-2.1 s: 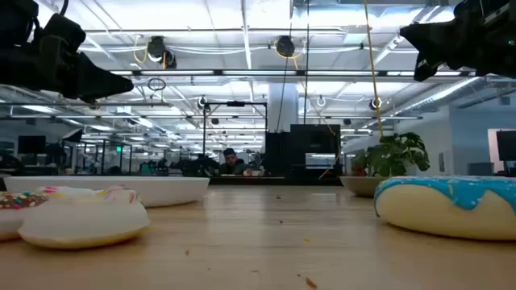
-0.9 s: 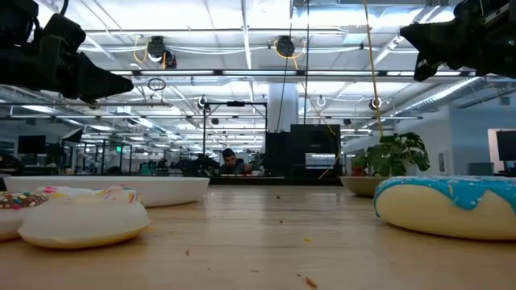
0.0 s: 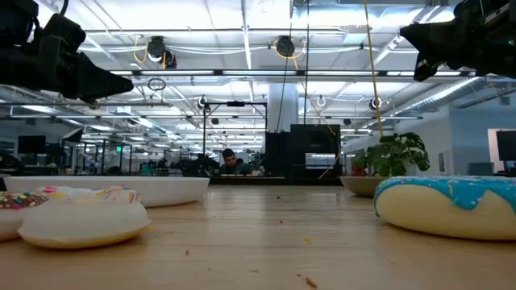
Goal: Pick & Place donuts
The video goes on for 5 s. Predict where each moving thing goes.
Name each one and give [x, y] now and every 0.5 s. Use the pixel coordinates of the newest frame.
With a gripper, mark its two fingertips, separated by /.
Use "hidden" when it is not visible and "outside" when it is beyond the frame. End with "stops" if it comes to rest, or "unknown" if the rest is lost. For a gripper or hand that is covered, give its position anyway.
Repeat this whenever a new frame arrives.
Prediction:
robot's left gripper: [136, 87]/[135, 84] [136, 87]/[135, 84] [136, 87]/[135, 84] [136, 87]/[135, 85] [136, 87]/[135, 85] [136, 86]/[135, 83] [137, 82]/[137, 76] [142, 60]/[142, 59] [92, 66]/[91, 65] [36, 74]/[32, 72] outside
robot's right gripper: [406, 35]/[406, 35] [406, 34]/[406, 34] [406, 34]/[406, 34] [406, 34]/[406, 34] [406, 35]/[406, 35] [406, 34]/[406, 34] [406, 34]/[406, 34] [401, 41]/[401, 41] [399, 57]/[399, 57] [400, 44]/[400, 44] [401, 41]/[401, 41]

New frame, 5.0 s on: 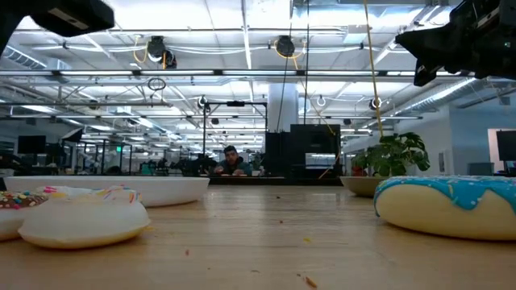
robot's right gripper: [401, 41]/[401, 41] [401, 40]/[401, 40] [401, 41]/[401, 41] [400, 46]/[400, 46] [400, 48]/[400, 48] [400, 48]/[400, 48] [399, 51]/[399, 51] stops

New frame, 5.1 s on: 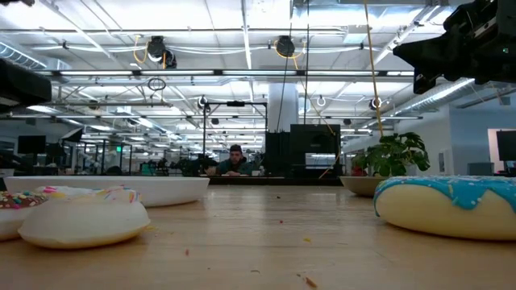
red-frosted donut: hidden [2, 72] [108, 1] [122, 5] [126, 39] [136, 114] [139, 128] [137, 156] [143, 167] [136, 183] [135, 182]
robot's left gripper: outside outside [123, 8]/outside [139, 15]/[130, 0] [144, 59]/[138, 51] [144, 132]/[136, 130] [163, 143]/[153, 140] [151, 170]/[141, 169] [158, 182]/[144, 183] [158, 182]/[133, 183] [169, 81]/[137, 49]

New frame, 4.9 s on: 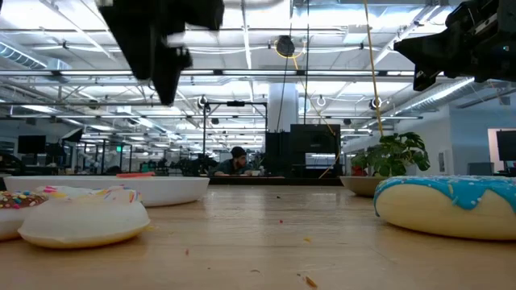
robot's left gripper: [168, 104]/[142, 81] [68, 51]/[53, 43] [66, 20]/[66, 19] [20, 35]/[8, 29] outside outside outside outside outside outside outside

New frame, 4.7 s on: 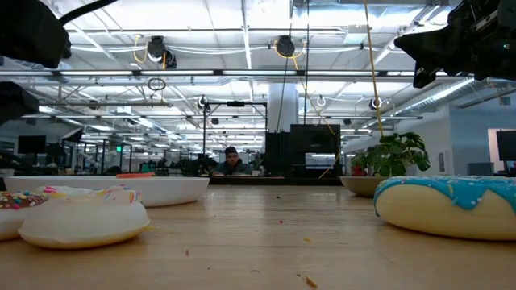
blue-frosted donut: hidden hidden hidden hidden [2, 58] [40, 27] [56, 33] [43, 85] [55, 103] [67, 142] [73, 168]
robot's left gripper: outside outside outside outside outside [73, 52]/[32, 30] [92, 29]/[66, 5] [70, 102]/[52, 88] [77, 109]/[60, 96] [90, 152]/[70, 151] [89, 184]/[68, 190]

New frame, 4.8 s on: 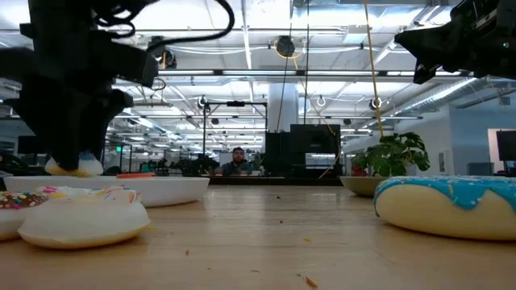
blue-frosted donut: [74, 165] [70, 171] [67, 178] [64, 183] stops
robot's left gripper: [93, 172]/[72, 175] [88, 189]/[64, 197] [97, 185]/[55, 197] [119, 114]/[96, 106] [108, 88]/[107, 87] [138, 78]/[136, 76] [82, 69]/[81, 69] [74, 36]/[73, 36] [60, 74]/[30, 62] [63, 104]/outside [47, 210]/outside

